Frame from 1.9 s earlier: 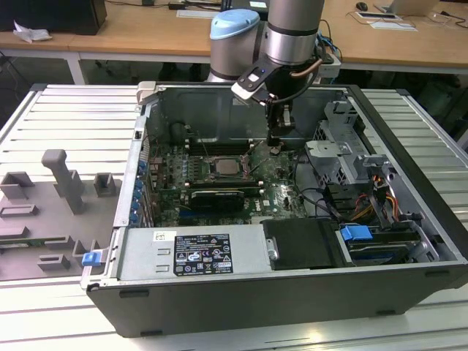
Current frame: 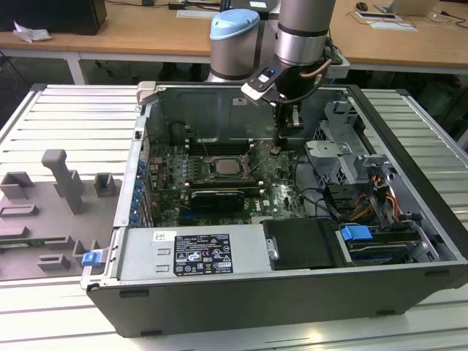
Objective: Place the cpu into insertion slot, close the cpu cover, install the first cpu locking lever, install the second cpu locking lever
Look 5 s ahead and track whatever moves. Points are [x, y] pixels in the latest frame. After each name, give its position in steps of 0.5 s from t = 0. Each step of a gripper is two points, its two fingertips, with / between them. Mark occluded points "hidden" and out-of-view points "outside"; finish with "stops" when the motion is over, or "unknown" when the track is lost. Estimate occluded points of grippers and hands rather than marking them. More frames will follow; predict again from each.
metal cpu cover: [253, 153] [252, 152] [252, 152] [251, 151] [248, 151] [244, 152] [238, 157] [233, 161] [228, 166] stops
gripper: [282, 153]/[282, 153] [282, 157]/[282, 156] [279, 159]/[279, 159] [272, 160]/[272, 159] [266, 160]/[266, 160] [261, 160]/[261, 160] [259, 160]/[259, 160] [254, 162]/[254, 162] [249, 164]/[249, 163] [244, 165]/[243, 165] [239, 166]/[239, 165]

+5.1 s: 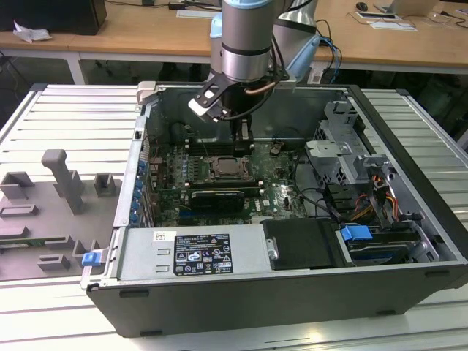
gripper: [238, 166]/[238, 165] [234, 166]/[234, 166] [232, 166]/[232, 166] [232, 164]/[232, 164] [233, 156]/[233, 155] [233, 150]/[233, 149] stops

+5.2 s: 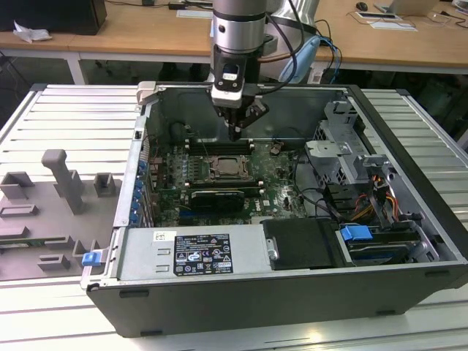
gripper: [235, 150]/[235, 150] [235, 149]/[235, 149] [235, 149]/[235, 149] [236, 149]/[235, 149] [236, 148]/[235, 148] [236, 148]/[235, 148] [233, 148]/[232, 148] [226, 150]/[226, 149] [223, 150]/[223, 150] [216, 151]/[215, 151] [210, 151]/[210, 151]

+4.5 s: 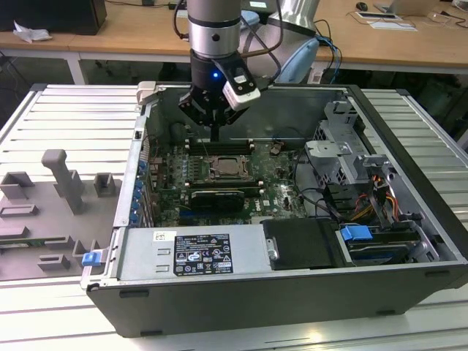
gripper: [216, 151]/[215, 151] [210, 151]/[210, 151] [205, 152]/[205, 152] [199, 152]/[199, 152] [194, 153]/[194, 153] [194, 154]/[194, 154] [194, 151]/[193, 151] [193, 150]/[193, 150] [193, 149]/[193, 149] [198, 149]/[198, 149] [203, 149]/[203, 149]

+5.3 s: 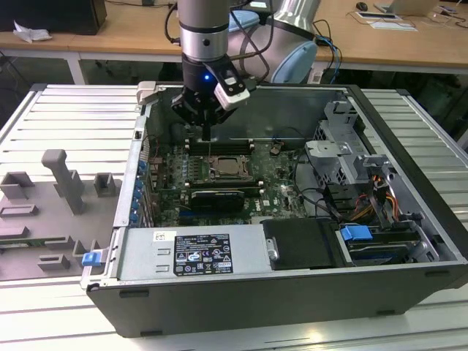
metal cpu locking lever: [210, 145] [219, 148] [224, 150] [224, 150] [224, 150] [224, 150] [224, 151] [224, 151] [225, 152] stops
gripper: [206, 149]/[206, 149] [211, 149]/[210, 149] [213, 149]/[212, 149] [216, 147]/[216, 147] [220, 150]/[220, 150] [225, 152]/[224, 152] [228, 153]/[227, 153] [229, 154]/[229, 154] [232, 155]/[231, 155] [233, 156]/[233, 156] [235, 158]/[234, 158]

